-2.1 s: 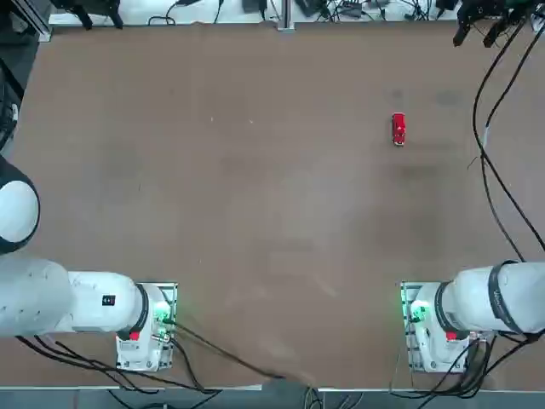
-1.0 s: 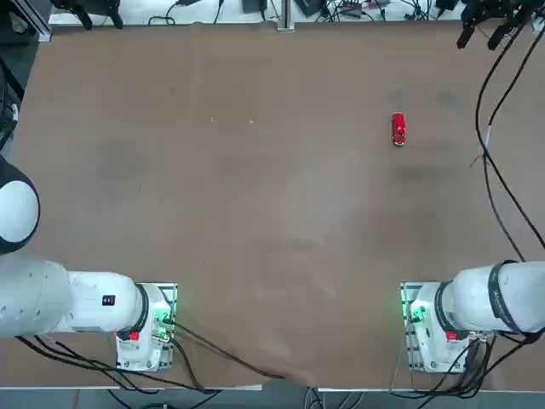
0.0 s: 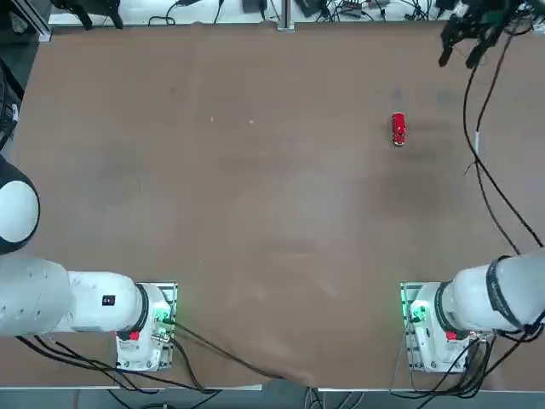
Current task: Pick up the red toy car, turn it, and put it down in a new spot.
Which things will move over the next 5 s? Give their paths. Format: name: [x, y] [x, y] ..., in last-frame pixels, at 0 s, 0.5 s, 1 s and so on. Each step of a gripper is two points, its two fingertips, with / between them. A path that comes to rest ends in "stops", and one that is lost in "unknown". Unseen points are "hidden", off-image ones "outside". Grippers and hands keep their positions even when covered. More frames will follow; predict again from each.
red toy car: [399, 129] [399, 129] [399, 129] [399, 129] [399, 129] [399, 129] [402, 123] [417, 103] [456, 85] [497, 78] [524, 86]
right gripper: [442, 66]/[470, 67] [425, 84]/[450, 86] [407, 103]/[430, 105] [394, 118]/[415, 120] [392, 123]/[412, 126] [389, 130]/[409, 131] [394, 123]/[410, 125] [409, 101]/[425, 104] [448, 82]/[463, 89] [490, 73]/[503, 85] [519, 79]/[528, 95]

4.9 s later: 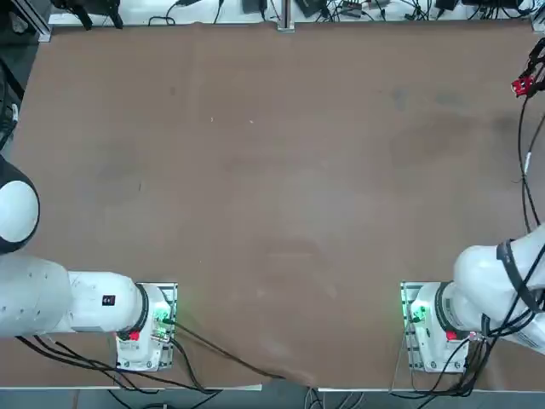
red toy car: [525, 85] [521, 88] [522, 103] [517, 112] stops
right gripper: [520, 78]/[530, 95] [517, 81]/[525, 98] [518, 97]/[525, 114] [515, 105]/[522, 122] [514, 104]/[521, 120] [513, 104]/[520, 121] [513, 104]/[519, 122] [514, 101]/[519, 123] [524, 91]/[527, 116] [542, 74]/[543, 101] [502, 56]/[527, 70]

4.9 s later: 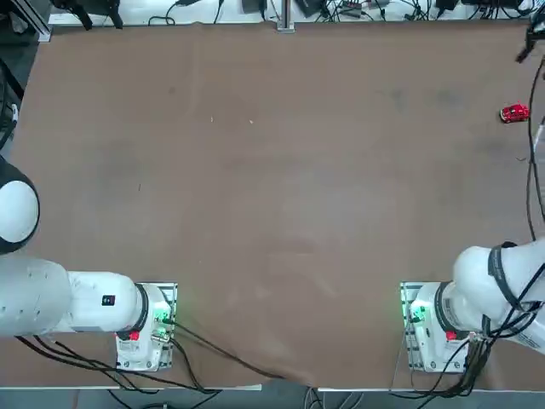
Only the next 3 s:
right gripper: [519, 61]/[543, 78] [450, 40]/[479, 46] [426, 42]/[455, 45] [442, 44]/[472, 47] [452, 43]/[483, 47] stops

